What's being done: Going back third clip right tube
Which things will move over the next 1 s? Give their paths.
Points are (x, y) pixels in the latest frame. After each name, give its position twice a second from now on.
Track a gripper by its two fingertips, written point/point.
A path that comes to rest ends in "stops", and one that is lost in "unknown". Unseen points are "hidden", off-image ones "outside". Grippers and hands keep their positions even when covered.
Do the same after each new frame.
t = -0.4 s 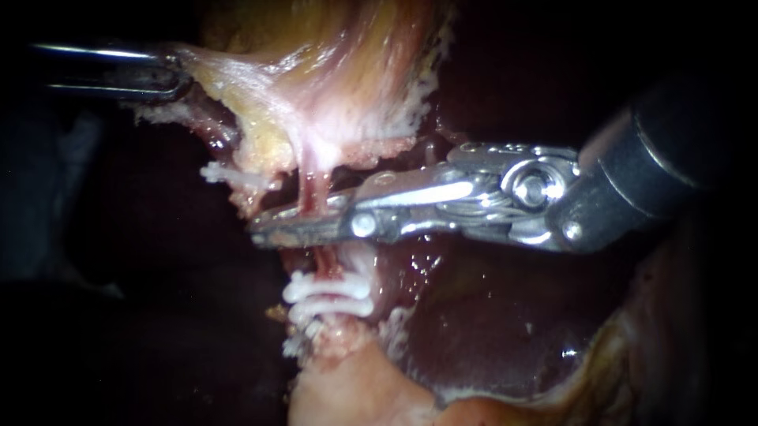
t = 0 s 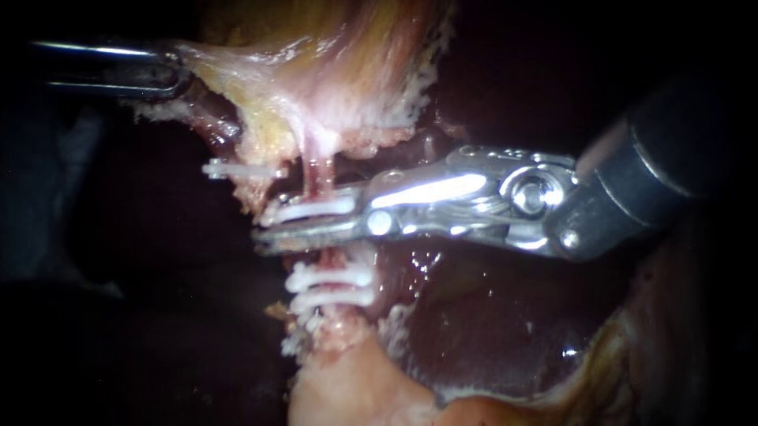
white surgical clip: (308, 211) (320, 193) (310, 193)
right gripper: (261, 215)/(256, 246) (280, 194)/(276, 241) (353, 181)/(341, 247)

